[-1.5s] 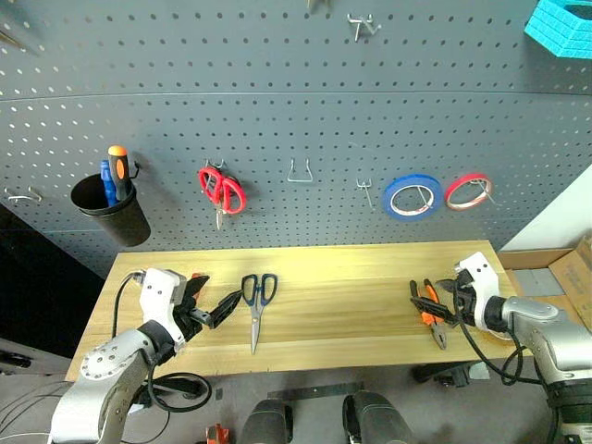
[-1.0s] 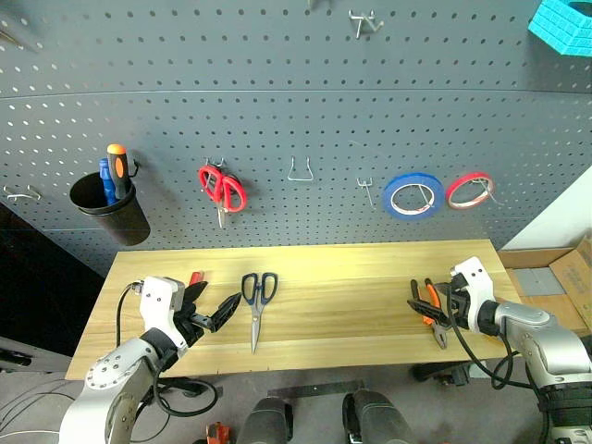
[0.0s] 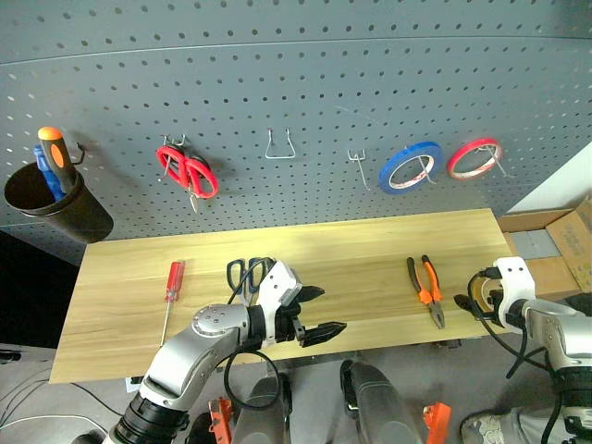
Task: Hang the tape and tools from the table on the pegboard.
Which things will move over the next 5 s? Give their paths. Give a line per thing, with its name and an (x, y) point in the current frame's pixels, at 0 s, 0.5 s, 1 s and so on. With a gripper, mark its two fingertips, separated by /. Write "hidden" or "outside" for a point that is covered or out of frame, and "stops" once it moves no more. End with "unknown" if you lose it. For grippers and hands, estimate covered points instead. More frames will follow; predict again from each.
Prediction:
yellow tape roll: (490, 294) (489, 298) (489, 303) (480, 292) (417, 273) (383, 254) (371, 237) (359, 219) (354, 211) stops
orange and black pliers: (427, 290) (429, 289) (431, 288) (431, 289) (425, 293) (421, 297) (421, 302) (421, 306) stops
blue-handled scissors: (247, 293) (247, 292) (246, 290) (246, 291) (245, 298) (248, 303) (250, 306) (251, 309) (252, 309) stops
red-handled screwdriver: (171, 297) (171, 295) (171, 293) (172, 293) (169, 302) (174, 306) (178, 310) (181, 313) (183, 313) (185, 312) (187, 310)
left gripper: (325, 291)/(347, 325) (317, 292)/(340, 325) (309, 292)/(333, 325) (307, 274)/(332, 308) (291, 252)/(317, 280) (285, 240)/(313, 270) (281, 236)/(311, 266) (278, 231)/(309, 262) (275, 227)/(306, 257) (275, 224)/(307, 255) (280, 236)/(311, 265)
right gripper: (454, 298)/(488, 292) (459, 296)/(486, 291) (463, 294)/(484, 290) (459, 290)/(476, 285) (401, 290)/(413, 282) (369, 279)/(379, 269) (357, 262)/(367, 252) (345, 246)/(354, 235) (339, 239)/(348, 229) (339, 232)/(349, 224) (359, 243)/(380, 236)

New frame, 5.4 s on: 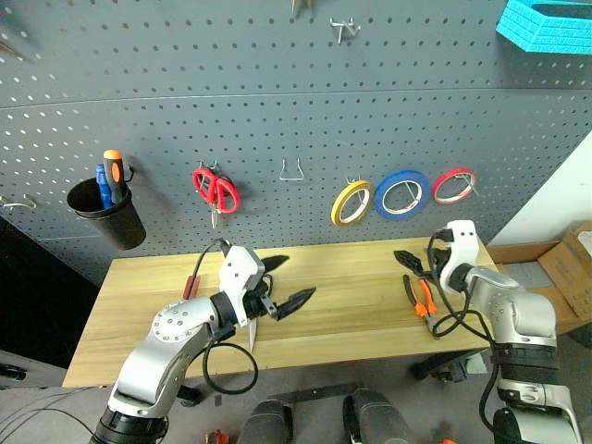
yellow tape roll: (352, 203) (347, 191) (351, 186) (357, 184) (368, 187) (369, 189) (366, 192) stops
orange and black pliers: (423, 303) (422, 294) (426, 292) (423, 295) (344, 237) (308, 179) (287, 124) (280, 107) (285, 127) (294, 137) (310, 144)
blue-handled scissors: (255, 304) (250, 299) (248, 296) (251, 294) (257, 292) stops
red-handled screwdriver: (186, 308) (178, 304) (177, 300) (179, 297) (183, 294) stops
left gripper: (290, 257)/(316, 288) (302, 290)/(326, 325) (298, 300)/(324, 335) (292, 291)/(319, 325) (262, 249)/(294, 277) (246, 229)/(285, 254) (236, 216)/(280, 238) (228, 213)/(276, 231) (224, 217)/(272, 234) (220, 222)/(267, 236) (206, 233)/(252, 239)
right gripper: (394, 253)/(432, 250) (412, 293)/(444, 284) (417, 298)/(440, 290) (422, 306)/(440, 298) (344, 265)/(359, 244) (305, 209)/(323, 187) (281, 153)/(305, 132) (272, 135)/(298, 117) (278, 152)/(302, 137) (280, 166)/(309, 147) (289, 197)/(320, 166)

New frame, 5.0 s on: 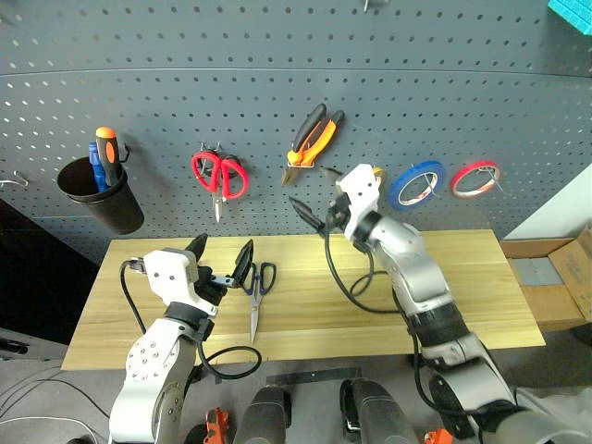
blue-handled scissors: (256, 295) (255, 294) (255, 291) (255, 291) (245, 292) (243, 271) (226, 223) (202, 196) (209, 190) (216, 191) (216, 189)
left gripper: (206, 233)/(252, 239) (213, 281)/(253, 284) (231, 303)/(267, 302) (240, 300)/(273, 297) (237, 303)/(253, 303) (234, 284)/(244, 286) (214, 242)/(228, 246) (194, 219)/(209, 222) (202, 215)/(216, 218) (206, 218)/(228, 219) (165, 275)/(207, 271)
right gripper: (289, 197)/(320, 166) (298, 299)/(319, 264) (312, 297)/(334, 267) (313, 293)/(335, 264) (314, 285)/(337, 257) (314, 271)/(335, 240) (306, 259)/(326, 220) (300, 253)/(320, 212) (300, 248)/(321, 208) (300, 245)/(321, 207) (307, 282)/(325, 246)

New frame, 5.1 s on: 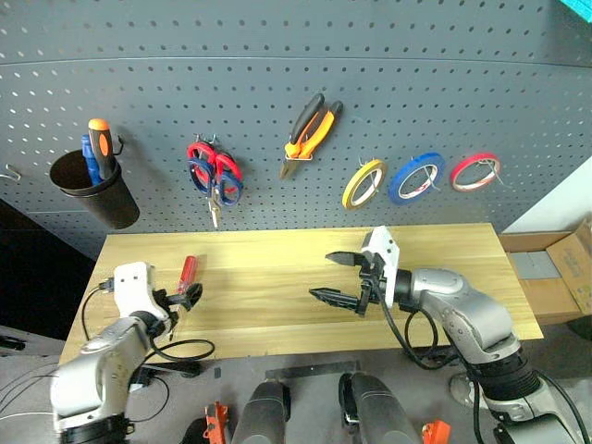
yellow tape roll: (364, 184) (369, 171) (369, 166) (372, 162) (376, 159) (390, 177) (390, 183) (386, 186) (378, 188) (374, 189) (372, 189)
orange and black pliers: (309, 135) (309, 117) (307, 109) (309, 102) (307, 96) (335, 118) (338, 129) (333, 132) (324, 136) (320, 138) (317, 138)
blue-handled scissors: (216, 188) (202, 177) (196, 173) (192, 168) (190, 166) (223, 172) (232, 177) (230, 179) (225, 183) stops
red-handled screwdriver: (182, 291) (177, 285) (175, 282) (175, 281) (179, 283) (178, 227) (61, 105) (51, 93) (50, 83) (46, 82) (83, 117)
left gripper: (154, 290)/(201, 284) (157, 268)/(199, 270) (164, 271)/(196, 273) (167, 271)/(189, 271) (174, 276)/(190, 276) (169, 220)/(189, 222) (52, 108)/(80, 105) (38, 95)/(68, 90) (36, 85)/(66, 79) (28, 80)/(59, 74) (68, 111)/(93, 109)
right gripper: (309, 291)/(326, 256) (307, 312)/(326, 279) (308, 317)/(327, 285) (310, 318)/(330, 285) (309, 318)/(327, 284) (295, 304)/(303, 265) (261, 240)/(278, 191) (260, 224)/(274, 176) (263, 222)/(279, 174) stops

